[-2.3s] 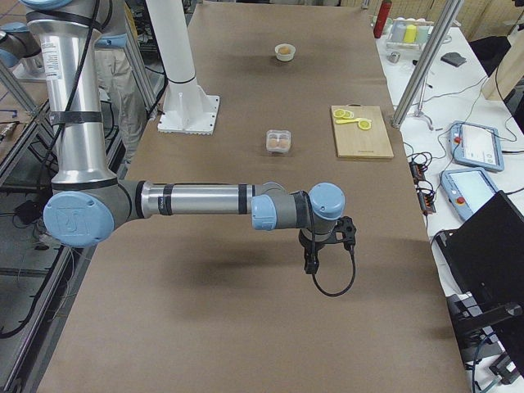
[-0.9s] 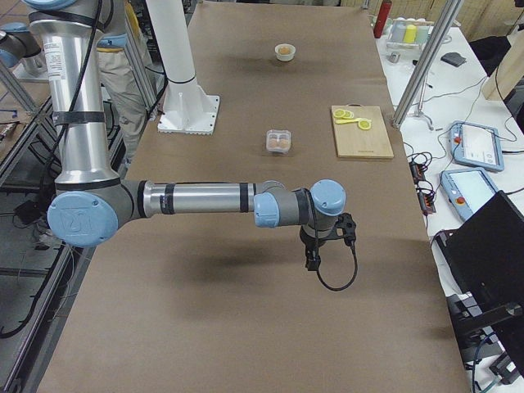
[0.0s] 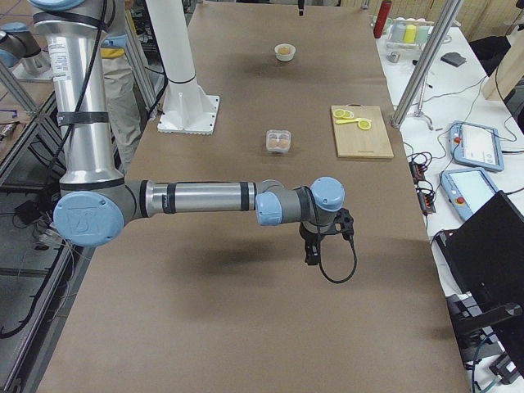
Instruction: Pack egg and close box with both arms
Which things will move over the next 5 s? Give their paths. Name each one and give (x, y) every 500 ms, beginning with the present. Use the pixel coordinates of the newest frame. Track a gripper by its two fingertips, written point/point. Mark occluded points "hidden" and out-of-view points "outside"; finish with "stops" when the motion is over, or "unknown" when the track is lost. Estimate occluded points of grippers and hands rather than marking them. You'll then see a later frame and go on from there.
robot's left gripper: (299, 11)/(298, 17) (299, 25)/(299, 31) (295, 35)/(295, 42) (291, 38)/(291, 45) (286, 40)/(286, 48) (284, 45)/(284, 52) (282, 45)/(282, 53) (282, 46)/(281, 53) (282, 47)/(281, 55) (282, 50)/(281, 57) (282, 51)/(281, 58)

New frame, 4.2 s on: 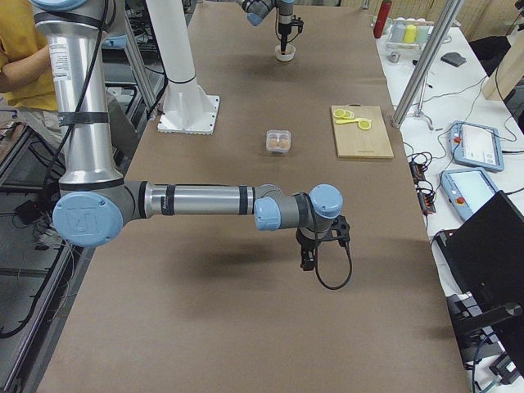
brown egg: (284, 51) (284, 51) (284, 51) (284, 51) (284, 51) (284, 51) (284, 51) (286, 50) (291, 49) (295, 53) (296, 64)
robot's left gripper: (282, 48)/(281, 55) (282, 51)/(281, 57) (282, 51)/(281, 58) (282, 51)/(280, 57) (282, 53)/(281, 57) (282, 53)/(281, 57) (281, 51)/(280, 55) (283, 47)/(283, 50) (291, 50)/(291, 52) (296, 54)/(295, 56) (295, 68)/(295, 69)

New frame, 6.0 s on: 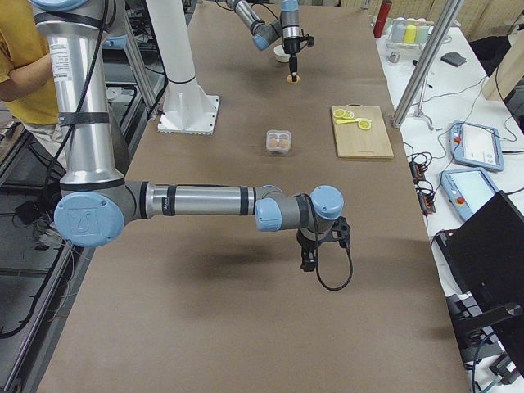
brown egg: (293, 79) (293, 83) (292, 91) (291, 102) (290, 111) (290, 119) (284, 125) (280, 130) (282, 133) (284, 136) (284, 137)
robot's left gripper: (292, 82)/(293, 82) (292, 88)/(293, 88) (291, 97)/(292, 98) (291, 107)/(292, 107) (290, 115)/(292, 116) (291, 121)/(293, 123) (284, 128)/(285, 130) (279, 132)/(280, 134) (279, 132)/(280, 134) (279, 131)/(280, 133) (282, 124)/(284, 127)

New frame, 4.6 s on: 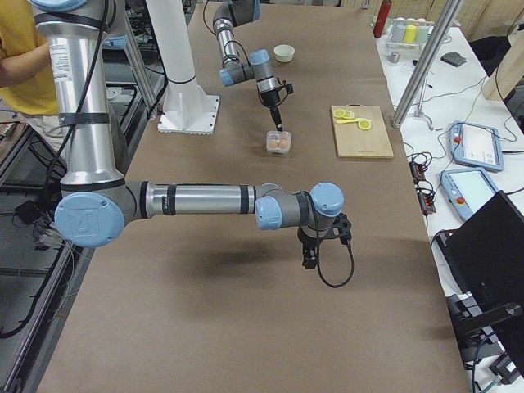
robot's left gripper: (279, 131)/(281, 133) (284, 119)/(285, 123) (294, 96)/(296, 101) (306, 65)/(306, 71) (311, 36)/(309, 44) (313, 15)/(310, 23) outside/(307, 5) outside outside outside outside
robot's right gripper: (302, 239)/(306, 265) (301, 239)/(306, 265) (301, 240)/(305, 265) (301, 232)/(305, 258) (300, 206)/(302, 232) (305, 185)/(308, 210) (304, 172)/(306, 183) (300, 155)/(301, 157) (291, 149)/(291, 149) (281, 148)/(281, 148) (278, 142)/(278, 142)

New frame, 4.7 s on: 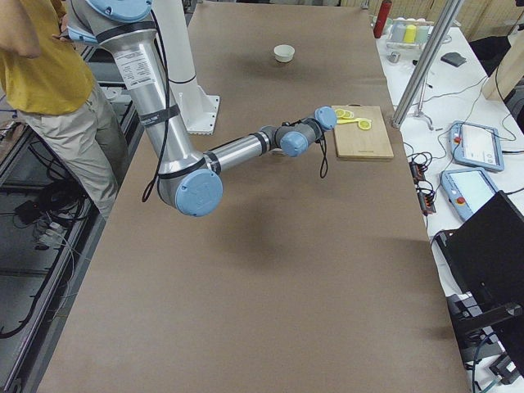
robot's right gripper: (278, 146)/(278, 146) (280, 137)/(280, 137) (282, 133)/(283, 133) (299, 134)/(300, 137) (321, 145)/(323, 157) (336, 163)/(339, 185) (341, 193)/(345, 218) (343, 224)/(348, 251) (335, 243)/(341, 271) (317, 261)/(322, 290) (308, 266)/(313, 295)

